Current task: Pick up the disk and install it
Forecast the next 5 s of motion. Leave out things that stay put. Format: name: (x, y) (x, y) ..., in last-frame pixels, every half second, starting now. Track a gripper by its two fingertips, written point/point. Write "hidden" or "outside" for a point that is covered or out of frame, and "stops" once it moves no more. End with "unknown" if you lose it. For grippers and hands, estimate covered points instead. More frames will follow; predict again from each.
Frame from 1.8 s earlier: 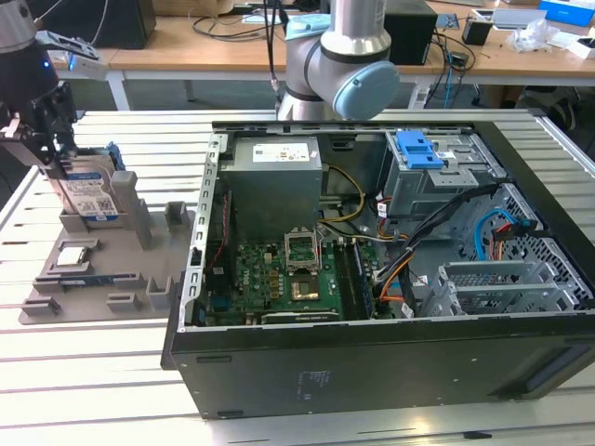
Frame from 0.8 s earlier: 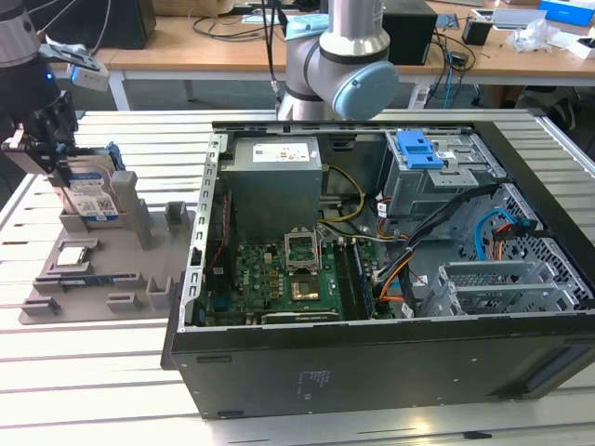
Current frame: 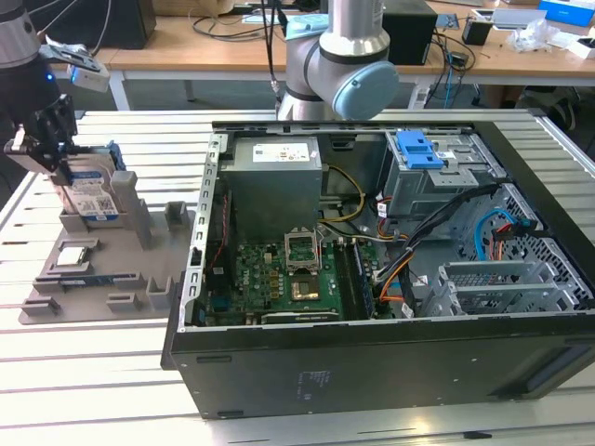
hard disk in blue caddy: (91, 186) (91, 185) (91, 184) (91, 182) (87, 173) (83, 166) (78, 156) (73, 144) (63, 123) (56, 107) (49, 89)
black two-finger gripper: (62, 184)/(68, 175) (62, 183)/(68, 174) (62, 182)/(67, 173) (61, 181)/(67, 172) (57, 171)/(62, 162) (51, 162)/(57, 153) (45, 151)/(51, 142) (38, 138)/(44, 129) (26, 115)/(33, 107) (18, 98)/(24, 91) (11, 77)/(16, 70)

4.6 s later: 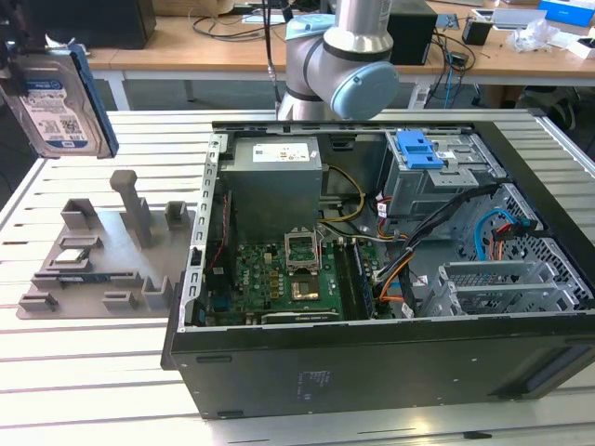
hard disk in blue caddy: (55, 104) (48, 85) (41, 66) (38, 50) (49, 50) (60, 50) (71, 49) (88, 49) (116, 50) (144, 50) (174, 50)
black two-finger gripper: (16, 95)/(22, 87) (10, 72)/(14, 65) (5, 50)/(6, 44) (2, 32)/(2, 26) (11, 31)/(13, 26) (19, 31)/(24, 25) (28, 31)/(34, 25) (46, 31)/(53, 25) (77, 31)/(83, 26) (109, 31)/(114, 26) (142, 32)/(146, 26)

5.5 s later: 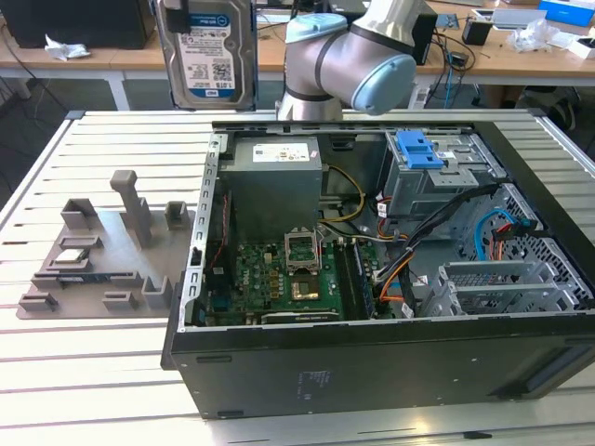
hard disk in blue caddy: (208, 51) (227, 53) (246, 56) (265, 60) (283, 63) (301, 67) (312, 73) (320, 81) (331, 93) (340, 105) (347, 116)
black two-finger gripper: (178, 33)/(182, 27) (199, 35)/(203, 29) (220, 38)/(222, 32) (239, 41)/(241, 35) (258, 45)/(259, 39) (277, 49)/(278, 42) (288, 55)/(288, 48) (296, 62)/(295, 55) (304, 77)/(304, 69) (311, 90)/(311, 81) (317, 101)/(316, 91)

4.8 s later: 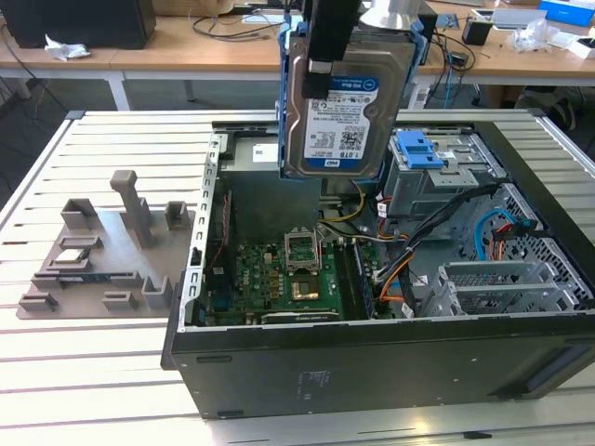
hard disk in blue caddy: (345, 112) (350, 121) (358, 133) (369, 147) (386, 155) (406, 161) (426, 165) (442, 167) (458, 170) (474, 172) (491, 175)
black two-finger gripper: (315, 98)/(314, 88) (319, 106)/(318, 96) (326, 120)/(325, 109) (335, 137)/(333, 125) (354, 145)/(351, 132) (376, 152)/(372, 138) (398, 157)/(393, 143) (414, 160)/(409, 146) (431, 162)/(425, 148) (448, 164)/(442, 151) (468, 168)/(460, 154)

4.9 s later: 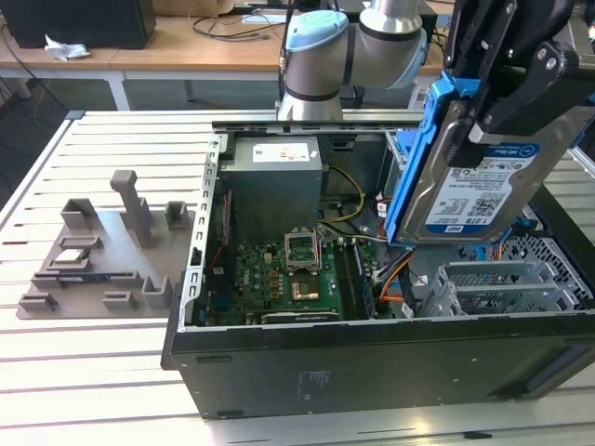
hard disk in blue caddy: (486, 174) (509, 181) (533, 188) (556, 196) (563, 198) (565, 199) (568, 201) (567, 203) (560, 205) (554, 207) (548, 210)
black two-finger gripper: (462, 166)/(455, 152) (492, 175)/(483, 161) (521, 183)/(512, 169) (551, 192)/(541, 177) (559, 195)/(549, 179) (561, 196)/(551, 181) (564, 198)/(554, 182) (563, 200)/(552, 184) (556, 203)/(546, 187) (549, 205)/(539, 190) (542, 208)/(533, 193)

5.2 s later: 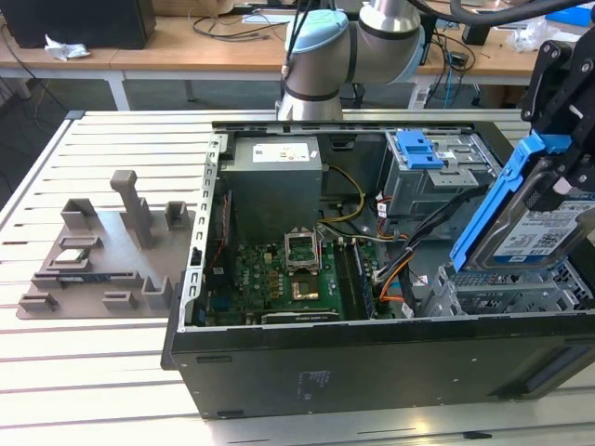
hard disk in blue caddy: (546, 211) (543, 216) (539, 220) (536, 224) (534, 229) (533, 230) (533, 230) (533, 230) (531, 233) (528, 235) (527, 237)
black two-finger gripper: (539, 209)/(530, 194) (535, 215)/(526, 200) (532, 220)/(523, 204) (529, 225)/(520, 209) (525, 230)/(517, 215) (524, 232)/(516, 216) (523, 232)/(515, 216) (522, 232)/(514, 216) (520, 236)/(512, 220) (517, 239)/(509, 224) (516, 242)/(508, 226)

